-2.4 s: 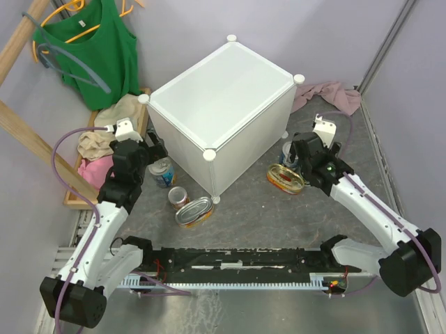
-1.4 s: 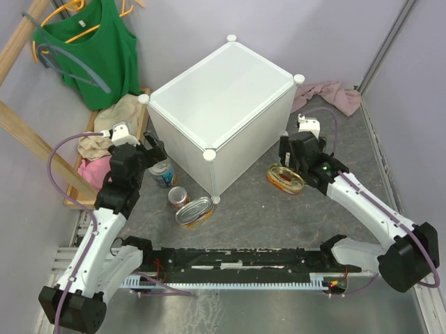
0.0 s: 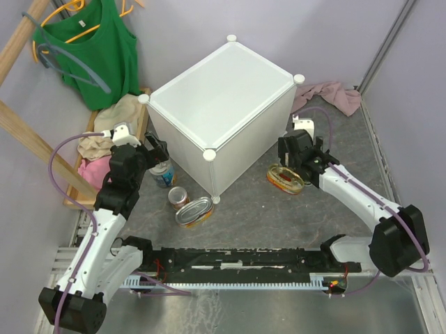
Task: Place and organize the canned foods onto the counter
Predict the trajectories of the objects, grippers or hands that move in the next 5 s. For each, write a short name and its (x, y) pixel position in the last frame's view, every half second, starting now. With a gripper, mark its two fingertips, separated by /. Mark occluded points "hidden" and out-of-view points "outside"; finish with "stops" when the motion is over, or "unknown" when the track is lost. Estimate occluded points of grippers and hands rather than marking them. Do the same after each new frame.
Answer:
dark blue can: (289, 157) (289, 157) (289, 157) (289, 157) (289, 157) (289, 157) (289, 156) (291, 156) (294, 147) (297, 136) (299, 124)
robot's right gripper: (286, 158)/(311, 158) (284, 157)/(308, 157) (281, 158)/(304, 158) (281, 157)/(304, 157) (281, 153)/(303, 153) (280, 153)/(302, 153) (281, 155)/(303, 154) (283, 153)/(306, 152) (288, 147)/(312, 146) (294, 128)/(320, 127) (296, 115)/(323, 114)

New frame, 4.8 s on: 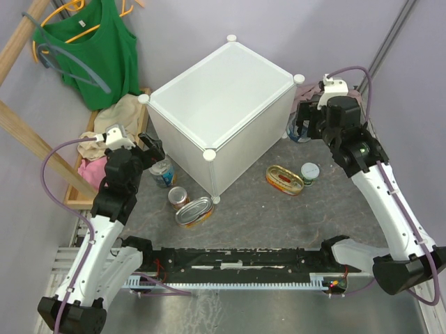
dark blue can: (300, 128) (296, 115) (292, 103) (288, 90) (278, 82) (266, 74) (261, 70) (259, 67) (257, 65) stops
robot's right gripper: (295, 121)/(322, 120) (293, 107)/(320, 106) (288, 97)/(315, 95) (284, 86)/(311, 85) (273, 77)/(298, 75) (260, 69)/(285, 65) (254, 67)/(278, 61) (251, 63)/(275, 57) (249, 62)/(273, 55) (247, 60)/(271, 53) (246, 59)/(270, 52)

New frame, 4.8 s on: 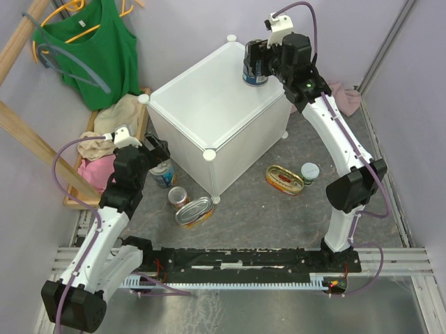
dark blue can: (256, 63) (255, 63) (255, 63) (255, 63) (253, 61) (249, 59) (243, 55) (238, 52) (234, 51) stops
robot's right gripper: (247, 59)/(270, 52) (246, 59)/(269, 52) (245, 60)/(269, 53) (246, 60)/(270, 53) (245, 60)/(269, 53) (239, 56)/(262, 49) (233, 52)/(256, 45) (227, 49)/(249, 42) (223, 48)/(245, 40) stops

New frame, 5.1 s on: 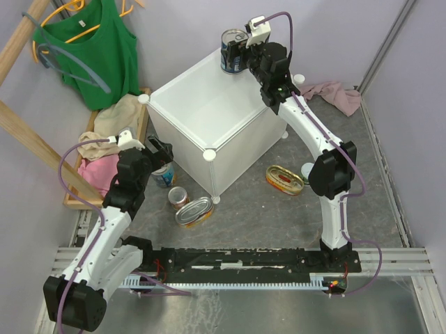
robot's right gripper: (222, 50)/(245, 41) (222, 53)/(244, 44) (224, 48)/(247, 39) (230, 58)/(254, 48) (248, 74)/(272, 59) (267, 148)/(274, 119) (279, 158)/(282, 130) (287, 115)/(305, 107) (290, 99)/(314, 100) (285, 100)/(308, 98) (287, 103)/(301, 100)

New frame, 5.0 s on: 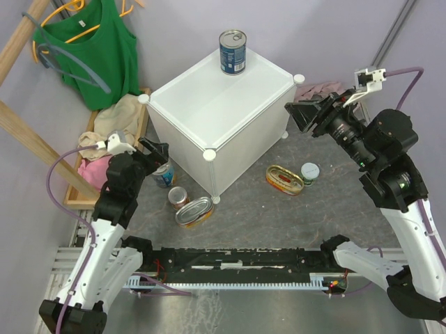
robot's left gripper: (148, 155)/(166, 144) (149, 157)/(168, 146) (145, 171)/(167, 160) (146, 173)/(167, 163) (148, 171)/(169, 162) (149, 172)/(171, 163) (150, 172)/(171, 164) (151, 171)/(172, 163) (151, 171)/(172, 163) (150, 178)/(171, 170) (143, 176)/(165, 166)
robot's right gripper: (287, 103)/(299, 101) (279, 116)/(294, 112) (275, 120)/(292, 116) (273, 121)/(290, 116) (272, 121)/(289, 115) (271, 121)/(287, 115) (268, 122)/(285, 117) (267, 124)/(283, 118) stops

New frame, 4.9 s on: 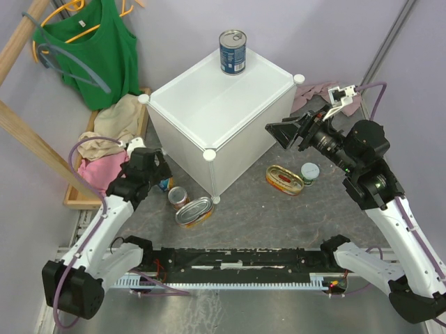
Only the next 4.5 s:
light blue can with orange soup picture: (160, 177) (155, 162) (152, 144) (154, 133) (159, 121) (182, 108) (203, 102) (223, 96) (226, 95) (227, 96)
robot's left gripper: (144, 178)/(166, 169) (137, 163)/(159, 152) (132, 144)/(154, 134) (134, 134)/(157, 125) (138, 119)/(161, 111) (162, 104)/(185, 98) (194, 92)/(219, 92) (211, 83)/(236, 86) (215, 82)/(240, 85) (215, 84)/(240, 88)
robot's right gripper: (267, 125)/(282, 119) (265, 124)/(280, 119) (263, 121)/(280, 117) (261, 119)/(279, 116) (256, 119)/(274, 115) (250, 112)/(269, 107) (247, 112)/(267, 106) (249, 111)/(269, 105) (248, 112)/(268, 106) (242, 116)/(262, 109)

